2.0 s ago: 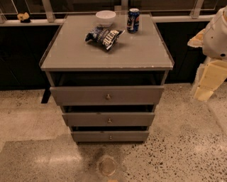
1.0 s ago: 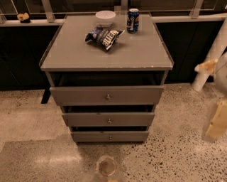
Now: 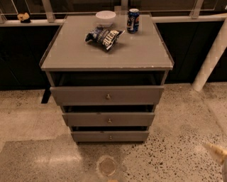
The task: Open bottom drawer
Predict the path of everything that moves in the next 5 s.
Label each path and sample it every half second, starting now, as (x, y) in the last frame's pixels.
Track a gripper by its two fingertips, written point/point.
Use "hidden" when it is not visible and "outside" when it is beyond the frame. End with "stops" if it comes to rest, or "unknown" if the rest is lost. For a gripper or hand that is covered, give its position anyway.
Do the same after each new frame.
robot gripper with yellow fingers: (204, 144)/(218, 181) (210, 169)/(225, 181) outside outside outside outside outside outside outside outside (138, 176)/(149, 181)

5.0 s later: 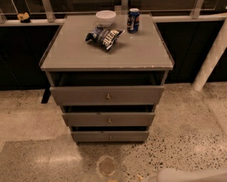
robot gripper with yellow fingers: (138, 176)/(149, 181) (139, 180)/(160, 181) (138, 181)/(167, 181) (138, 181)/(169, 181) (140, 181)/(173, 176) (142, 181)/(176, 170) (144, 181)/(177, 167) (153, 180)/(187, 161) (162, 174)/(197, 155) (176, 163)/(209, 143) (179, 158)/(212, 138)

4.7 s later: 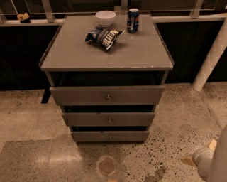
robot gripper with yellow fingers: (180, 159)/(213, 139) (179, 157)/(211, 137) (183, 156)/(206, 133) (188, 156)/(201, 129) (188, 156)/(195, 128) (189, 157)/(192, 128) (190, 158)/(187, 128) (193, 160)/(185, 129) (193, 163)/(185, 132) (191, 166)/(183, 134) (190, 169)/(179, 138)

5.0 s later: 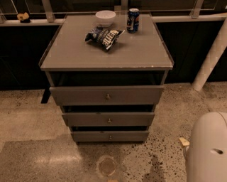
robot gripper with yellow fingers: (190, 169)/(179, 138) (184, 172)/(173, 140) (180, 171)/(169, 140) (177, 169)/(165, 139) (171, 168)/(160, 138) (167, 167)/(156, 138) (164, 166)/(153, 138) (160, 168)/(147, 140) (154, 166)/(141, 138) (148, 161)/(137, 134) (143, 156)/(134, 130)

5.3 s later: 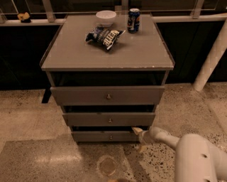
robot gripper with yellow fingers: (140, 152)/(132, 128) (139, 150)/(133, 127) (138, 149)/(132, 127) (137, 150)/(131, 127) (134, 147)/(130, 127) (132, 142)/(130, 129) (132, 141)/(130, 130) (132, 142)/(130, 131) (132, 143)/(130, 132) (132, 144)/(130, 133) (132, 145)/(131, 134)

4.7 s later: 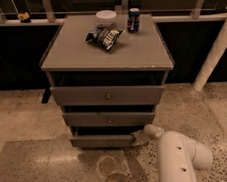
grey wooden drawer with brass knob: (110, 137) (110, 137) (110, 137) (110, 138) (110, 138) (109, 139) (109, 139) (109, 140) stops
robot gripper with yellow fingers: (132, 145)/(131, 134) (132, 145)/(131, 134) (132, 146)/(131, 135) (132, 147)/(131, 136) (133, 148)/(131, 137) (133, 149)/(131, 138) (133, 150)/(131, 139) (133, 152)/(131, 140) (133, 153)/(131, 141) (133, 154)/(131, 142) (133, 155)/(131, 144)

